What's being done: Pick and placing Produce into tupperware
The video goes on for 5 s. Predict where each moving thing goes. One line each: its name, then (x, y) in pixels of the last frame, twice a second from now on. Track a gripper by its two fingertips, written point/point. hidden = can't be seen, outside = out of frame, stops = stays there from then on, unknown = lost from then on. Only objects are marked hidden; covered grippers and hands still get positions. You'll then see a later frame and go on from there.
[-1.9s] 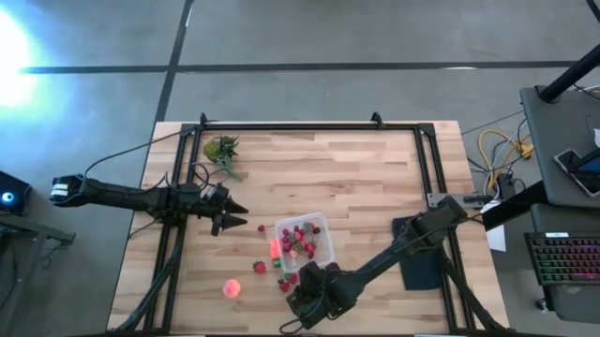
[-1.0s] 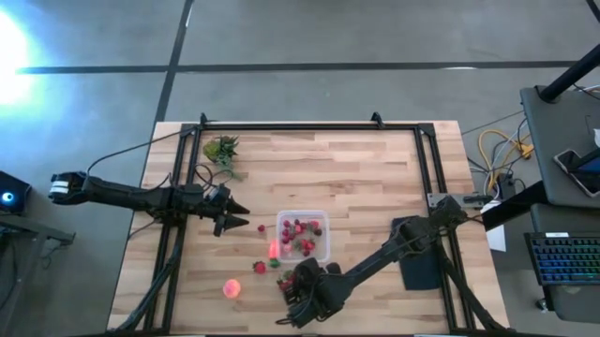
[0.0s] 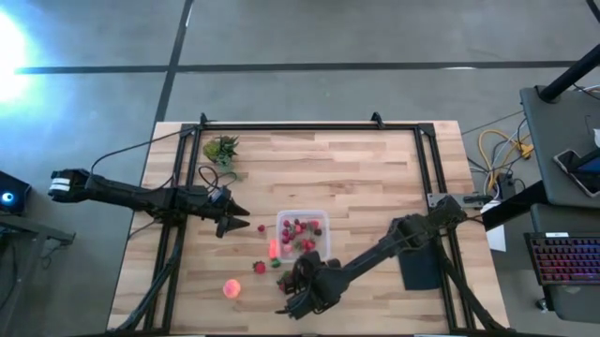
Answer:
robot's left gripper: (250, 214)/(250, 223) (250, 214)/(250, 223) (251, 214)/(251, 223) (251, 216)/(251, 224) (251, 217)/(250, 225) (252, 217)/(250, 225) (253, 216)/(251, 224) (251, 225)/(248, 233) (242, 266)/(235, 277) (229, 285)/(220, 303) (236, 286)/(226, 309)
robot's right gripper: (297, 266)/(308, 263) (299, 263)/(306, 261) (296, 272)/(303, 269) (297, 276)/(307, 273) (300, 277)/(307, 275) (303, 275)/(310, 273) (306, 235)/(313, 232) (285, 263)/(299, 253) (306, 297)/(320, 289) (310, 302)/(325, 292) (311, 300)/(325, 291)

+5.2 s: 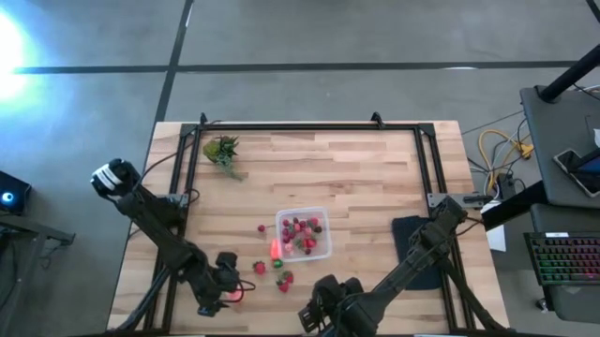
toy peach: (234, 294) (233, 293) (232, 292) (229, 290) (225, 286) (224, 287) (225, 287) hidden hidden hidden hidden
robot's left gripper: (238, 286)/(229, 310) (242, 285)/(235, 307) (242, 281)/(237, 299) (238, 280)/(233, 300) (228, 276)/(223, 300) (228, 276)/(225, 295) (246, 273)/(241, 291) (229, 280)/(223, 298) (228, 274)/(222, 294) (231, 272)/(224, 294) (230, 268)/(224, 290)

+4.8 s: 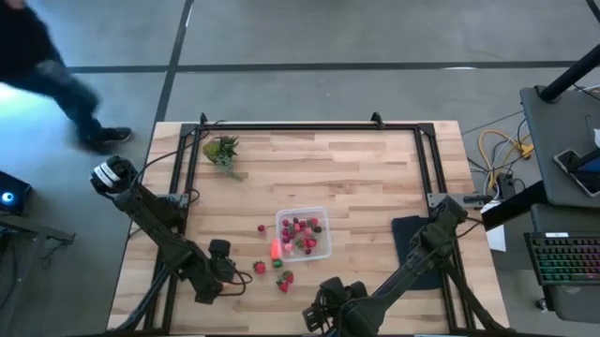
clear plastic tupperware: (304, 234) (304, 234) (304, 234) (304, 234) (304, 235) (275, 241) (263, 243) (281, 243) (299, 241) stops
toy peach: hidden hidden hidden (284, 247) (294, 236) (266, 245) (257, 247) (275, 249) (294, 249) (300, 248) (300, 248)
orange-red toy carrot: (276, 253) (276, 253) (276, 253) (276, 253) (276, 253) (218, 260) (194, 262) stops
red strawberry: (260, 268) (260, 268) (260, 268) hidden (260, 268) (244, 281) (237, 286) stops
robot's left gripper: (230, 270)/(224, 292) (231, 270)/(226, 288) (236, 276)/(231, 291) (289, 239)/(286, 255) (303, 225)/(299, 244) (263, 208)/(258, 229) (230, 202)/(227, 222) (246, 231)/(245, 248) (277, 235)/(274, 253) (259, 223)/(250, 238) (264, 220)/(256, 235)
robot's right gripper: (316, 299)/(331, 292) (317, 299)/(332, 291) (317, 299)/(332, 291) (317, 299)/(332, 292) (318, 299)/(333, 293) (320, 300)/(335, 293) (320, 300)/(335, 295) (321, 301)/(336, 295) (322, 303)/(337, 297) (327, 306)/(342, 300) (328, 305)/(343, 301)

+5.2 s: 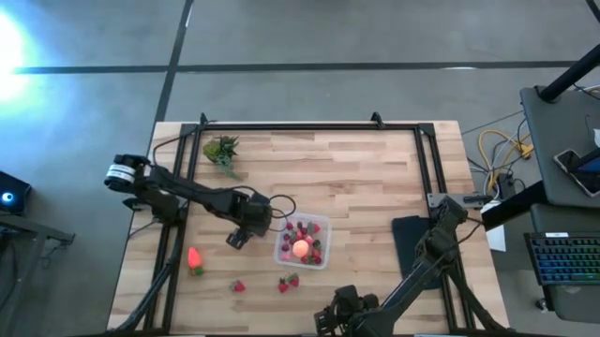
robot's left gripper: (264, 221)/(256, 234) (266, 219)/(262, 227) (266, 221)/(263, 226) (277, 222)/(275, 227) (295, 225)/(290, 239) (217, 231)/(208, 245) (194, 248)/(183, 261) (197, 248)/(190, 262) (195, 253)/(203, 265) (194, 263)/(208, 267) (195, 258)/(210, 259)
robot's right gripper: (328, 306)/(343, 301) (327, 306)/(342, 301) (327, 306)/(342, 302) (327, 306)/(342, 302) (327, 306)/(342, 302) (328, 306)/(343, 301) (329, 306)/(344, 300) (329, 306)/(344, 300) (329, 305)/(344, 300) (338, 277)/(354, 273) (343, 264)/(357, 255)

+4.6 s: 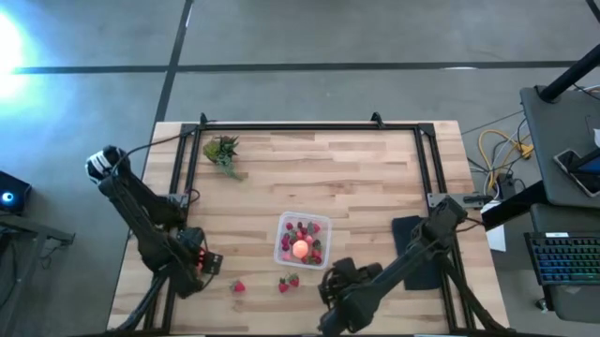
orange-red toy carrot: (200, 259) hidden hidden hidden hidden hidden (274, 240) (297, 237) (294, 243) (292, 248) (292, 248)
robot's left gripper: (197, 263)/(210, 266) (193, 258)/(208, 259) (192, 264)/(207, 265) (194, 267)/(208, 269) (196, 268)/(207, 270) (214, 268)/(224, 270) (279, 233)/(286, 238) (293, 241)/(302, 249) (265, 279)/(259, 300) (237, 276)/(231, 297) (240, 280)/(234, 300)
robot's right gripper: (339, 275)/(355, 270) (345, 263)/(359, 255) (346, 265)/(359, 256) (344, 266)/(357, 257) (342, 268)/(355, 259) (343, 272)/(356, 262) (357, 291)/(370, 281) (364, 298)/(379, 289) (367, 294)/(381, 286) (363, 290)/(377, 280) (363, 289)/(377, 280)

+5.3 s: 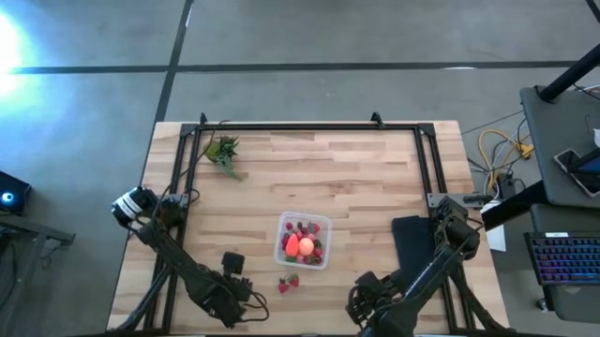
red strawberry: hidden hidden hidden (276, 254) (292, 239) (299, 229) (295, 228) stops
robot's left gripper: (240, 278)/(235, 298) (240, 282)/(236, 297) (241, 286)/(239, 294) (264, 280)/(262, 289) (291, 219)/(293, 226) (287, 224)/(291, 240) (273, 283)/(286, 293) (271, 285)/(286, 292) (275, 279)/(290, 285) stops

